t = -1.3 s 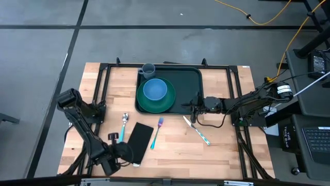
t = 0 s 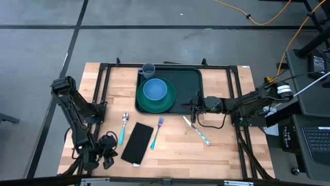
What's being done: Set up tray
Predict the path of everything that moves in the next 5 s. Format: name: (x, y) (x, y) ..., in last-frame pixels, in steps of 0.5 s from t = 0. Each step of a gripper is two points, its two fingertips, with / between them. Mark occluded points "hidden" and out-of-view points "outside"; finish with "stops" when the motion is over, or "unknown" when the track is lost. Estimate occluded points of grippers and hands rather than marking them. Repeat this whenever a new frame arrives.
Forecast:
robot's left gripper: (117, 155)/(117, 155) (119, 153)/(119, 154) (117, 152)/(119, 156) (118, 155)/(120, 158) (120, 156)/(122, 159) (120, 156)/(123, 159) (121, 155)/(123, 158) (122, 156)/(125, 159) (124, 156)/(126, 159) (127, 157)/(127, 157) (131, 157)/(131, 157)

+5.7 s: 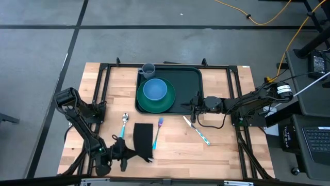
black cloth napkin: (143, 142) (143, 142) (146, 138) (148, 132) (151, 120) (152, 116) (153, 113) stops
robot's left gripper: (138, 153)/(138, 153) (140, 150)/(140, 150) (146, 142)/(146, 142) (147, 130)/(147, 130) (150, 118)/(150, 118) (152, 111)/(152, 112) (152, 108)/(152, 108) stops
robot's right gripper: (180, 106)/(181, 105) (180, 105)/(180, 104) (179, 108)/(180, 107) (176, 108)/(176, 107) (175, 110)/(175, 108) (176, 119)/(174, 107) (168, 119)/(167, 107) (166, 123)/(165, 111) (165, 121)/(165, 108) (164, 119)/(164, 109) (164, 117)/(164, 110)

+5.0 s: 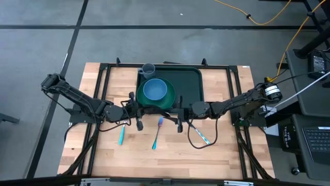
black cloth napkin: (155, 112) (155, 113) (154, 116) (159, 112) (171, 104) (178, 94) (185, 85) (189, 77) (188, 76) (186, 83) (187, 86)
robot's left gripper: (153, 107)/(153, 107) (154, 110)/(154, 110) (152, 111)/(153, 113) (149, 109)/(150, 114) (144, 109)/(144, 110) (143, 113)/(143, 113) (142, 110)/(142, 110) (143, 106)/(143, 106) stops
robot's right gripper: (164, 117)/(164, 110) (164, 114)/(164, 113) (164, 111)/(164, 110) (168, 108)/(168, 107) (179, 99)/(179, 99) (187, 90)/(187, 89) (191, 78)/(191, 78) (194, 68)/(194, 67) (190, 71)/(190, 70) (189, 83)/(189, 83) (193, 90)/(193, 90)

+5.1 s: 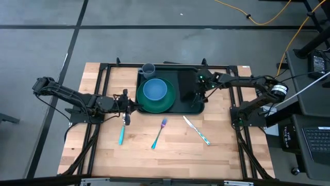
robot's left gripper: (143, 106)/(143, 106) (143, 106)/(143, 106) (143, 106)/(143, 106) (143, 106)/(143, 106) (143, 106)/(143, 106) (143, 107)/(143, 107) (141, 108)/(141, 109) (141, 109)/(141, 109) (144, 116)/(144, 116) (154, 117)/(154, 117) (161, 119)/(161, 119)
robot's right gripper: (193, 92)/(193, 91) (192, 94)/(192, 94) (192, 96)/(192, 92) (192, 96)/(192, 90) (193, 94)/(193, 88) (190, 89)/(190, 89) (189, 100)/(189, 100) (189, 111)/(189, 111) (181, 123)/(181, 123) stops

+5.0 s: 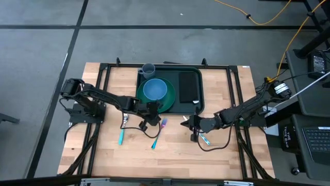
robot's left gripper: (161, 119)/(161, 119) (164, 119)/(164, 120) (165, 120)/(162, 123) (164, 126)/(161, 128) (164, 129)/(161, 131) (164, 130)/(161, 132) (162, 128)/(159, 131) (158, 130)/(156, 133) (157, 134)/(156, 138) (159, 132)/(159, 136) (160, 129)/(161, 132)

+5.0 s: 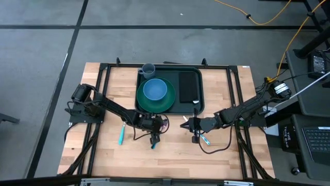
fork with teal handle: (160, 134) (159, 134) (159, 134) (157, 134) (155, 133) (153, 125) (151, 116) (148, 108) (154, 99) (155, 90) (156, 86)
robot's left gripper: (160, 129)/(161, 132) (160, 130)/(161, 133) (160, 132)/(161, 136) (156, 132)/(156, 134) (156, 133)/(156, 133) (154, 128)/(154, 128) (154, 120)/(154, 120) (154, 107)/(154, 107) (159, 93)/(160, 93) (159, 86)/(159, 86) (158, 83)/(158, 83)
robot's right gripper: (181, 127)/(181, 126) (181, 127)/(181, 126) (180, 127)/(180, 126) (180, 127)/(180, 126) (180, 127)/(180, 126) (181, 127)/(180, 126) (181, 127)/(181, 126) (179, 121)/(179, 120) (174, 108)/(174, 107) (169, 97)/(170, 96) (162, 90)/(163, 87)

